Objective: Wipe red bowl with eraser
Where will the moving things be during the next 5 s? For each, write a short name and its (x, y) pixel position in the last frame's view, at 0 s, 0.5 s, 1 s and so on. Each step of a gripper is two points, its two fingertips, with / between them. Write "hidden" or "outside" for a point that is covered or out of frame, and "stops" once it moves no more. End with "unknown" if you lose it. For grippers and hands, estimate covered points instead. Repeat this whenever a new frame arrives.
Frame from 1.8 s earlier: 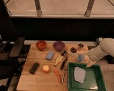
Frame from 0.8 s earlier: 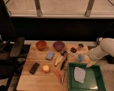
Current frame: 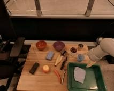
robot's right gripper: (87, 67)/(82, 56) (83, 66)/(73, 58) (72, 67)/(61, 61) (72, 67)/(61, 61) (64, 67)/(53, 62) (52, 67)/(41, 63) (46, 67)/(36, 62) (45, 67)/(35, 62) (43, 68)/(33, 62) (37, 69)/(28, 64) (36, 71)/(28, 67)

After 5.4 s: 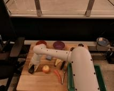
black eraser: (33, 68) (35, 65) (40, 56) (41, 51) (42, 47) (43, 44) (40, 43) (39, 43) (41, 42) (42, 42) (40, 42)
robot's right gripper: (34, 71)/(30, 70) (35, 68)/(34, 67) (40, 56)/(39, 56) (41, 54)/(41, 53) (42, 51)/(42, 50) (43, 45)/(42, 45) (40, 44)/(40, 43) (40, 44)/(40, 43) (42, 45)/(41, 45) (43, 44)/(43, 43) (40, 43)/(40, 43)

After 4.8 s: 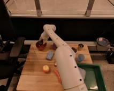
black eraser: (41, 42) (40, 43) (43, 44) (43, 42) (42, 42) (42, 43) (42, 42) (40, 42) (40, 43) (41, 43) (41, 42)
red bowl: (41, 46) (42, 46) (43, 46) (44, 46) (43, 45) (42, 45) (42, 45) (42, 45) (41, 45) (39, 45) (38, 45)
robot's right gripper: (42, 43)/(42, 43) (41, 45)/(40, 44) (44, 46)/(44, 45) (42, 43)/(42, 42) (40, 44)/(40, 44) (42, 45)/(41, 45) (43, 44)/(42, 43) (40, 43)/(40, 43) (39, 46)/(38, 45) (42, 46)/(41, 46) (41, 44)/(41, 43)

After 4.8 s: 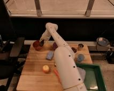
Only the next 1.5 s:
black eraser: (42, 43) (39, 42) (37, 43) (39, 44)
robot's right gripper: (42, 44)/(42, 44) (40, 43)/(39, 43) (38, 45)/(37, 45) (39, 46)/(39, 46)

